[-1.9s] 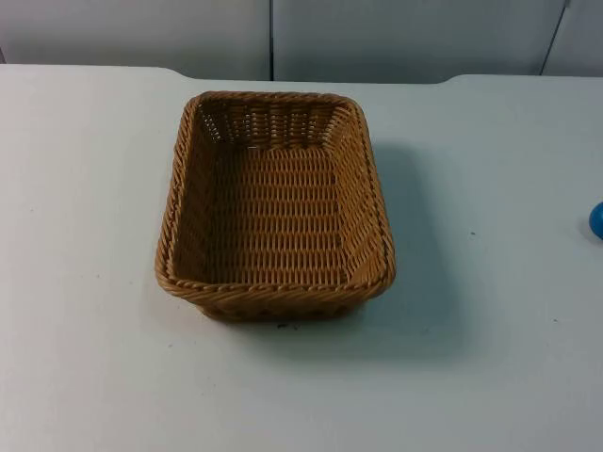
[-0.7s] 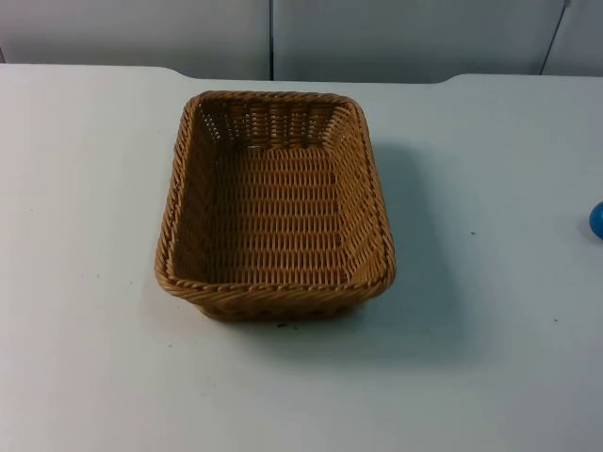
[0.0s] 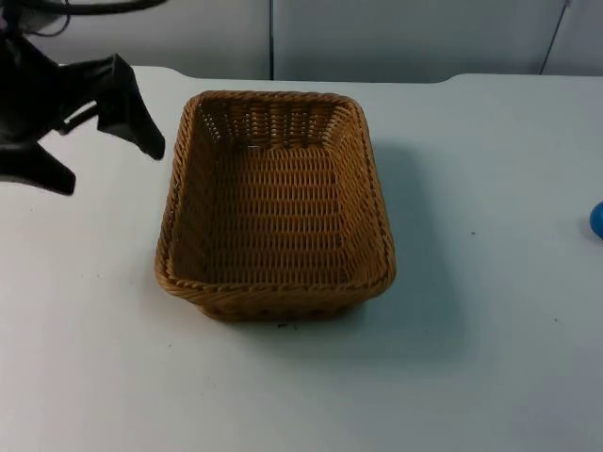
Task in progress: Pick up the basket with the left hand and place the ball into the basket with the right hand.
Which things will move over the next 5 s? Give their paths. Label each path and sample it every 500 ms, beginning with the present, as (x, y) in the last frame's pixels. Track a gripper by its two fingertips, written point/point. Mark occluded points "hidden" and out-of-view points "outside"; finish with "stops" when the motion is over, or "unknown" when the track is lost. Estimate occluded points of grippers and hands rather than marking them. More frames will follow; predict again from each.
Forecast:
brown wicker basket: (275, 207) (275, 207) (275, 207) (278, 205) (283, 192) (285, 87) (275, 91) (264, 95) (256, 98) stops
left gripper: (72, 188)/(160, 153) (141, 212)/(223, 178) (173, 212)/(221, 202) (183, 206)/(209, 207) (187, 192)/(208, 192) (166, 87)/(194, 87) (154, 85)/(184, 86) (141, 84)/(173, 85) (133, 84)/(167, 86) stops

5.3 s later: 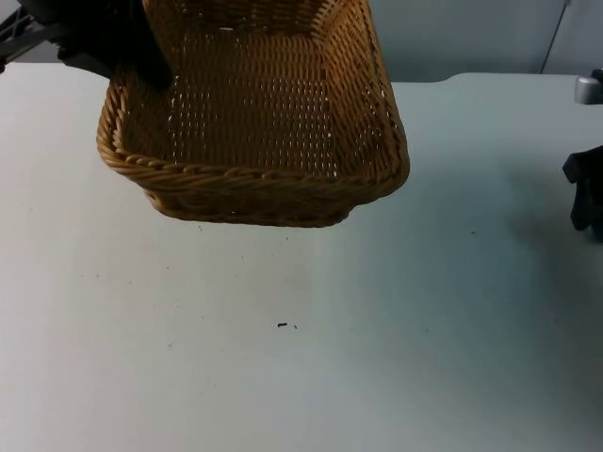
blue ball: (601, 221) (601, 221) (601, 221) (601, 221) hidden hidden hidden hidden hidden hidden (326, 149)
right gripper: (578, 227)/(601, 245) (581, 226)/(601, 244) (582, 226)/(601, 244) (579, 224)/(601, 242) (583, 234)/(601, 245) outside outside outside (217, 30)/(232, 72) outside outside

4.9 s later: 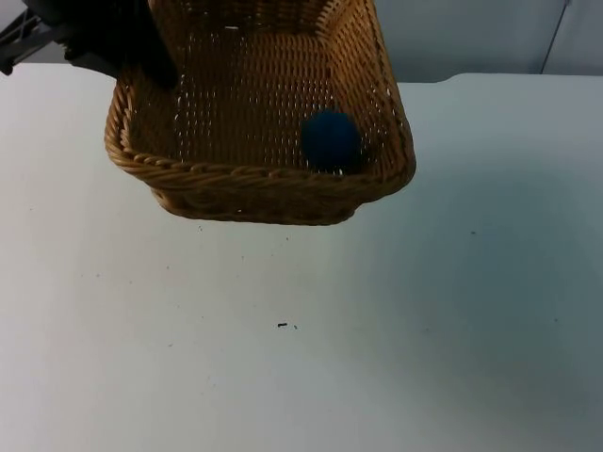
brown wicker basket: (261, 97) (260, 102) (251, 88) (245, 99) (258, 197) (262, 223) stops
blue ball: (331, 140) (313, 169) (305, 163) (308, 177) (321, 252) (318, 254) (307, 251) (295, 251) (282, 251) (298, 250) (306, 250)
left gripper: (139, 82)/(173, 85) (138, 83)/(173, 87) (124, 63)/(162, 68) (119, 77)/(155, 82) (154, 193)/(181, 195) (156, 228)/(207, 209) outside outside outside outside outside

